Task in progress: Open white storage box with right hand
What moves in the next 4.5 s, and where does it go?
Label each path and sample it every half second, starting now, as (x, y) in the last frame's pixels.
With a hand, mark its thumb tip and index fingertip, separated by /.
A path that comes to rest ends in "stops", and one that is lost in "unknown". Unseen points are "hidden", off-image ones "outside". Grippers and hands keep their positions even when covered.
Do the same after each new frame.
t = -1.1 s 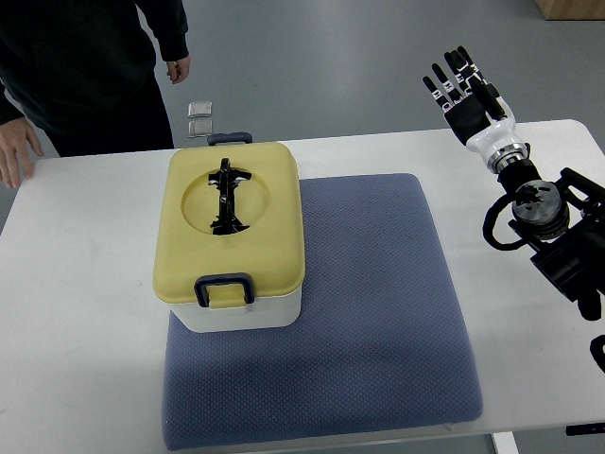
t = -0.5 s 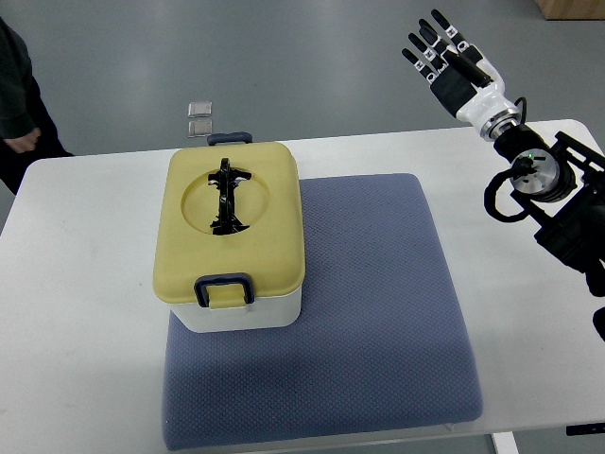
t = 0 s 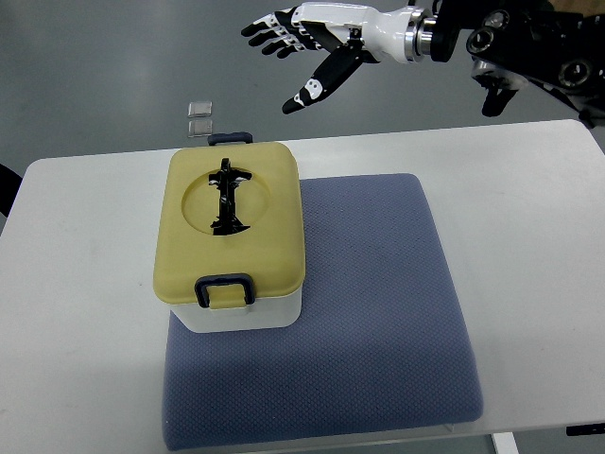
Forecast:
yellow lid with black handle: (230, 220) (230, 220) (230, 220) (229, 218) (229, 212) (220, 153) (385, 129) (411, 188) (398, 252) (386, 276)
white and black robot hand: (285, 111)/(243, 33) (276, 145)/(220, 91) (266, 178)/(197, 150) (253, 191)/(188, 182) (237, 172)/(201, 177) (239, 107)/(209, 112) (395, 87)/(368, 90) (428, 151)/(402, 151) (416, 220)/(385, 220) (411, 237)/(357, 215)

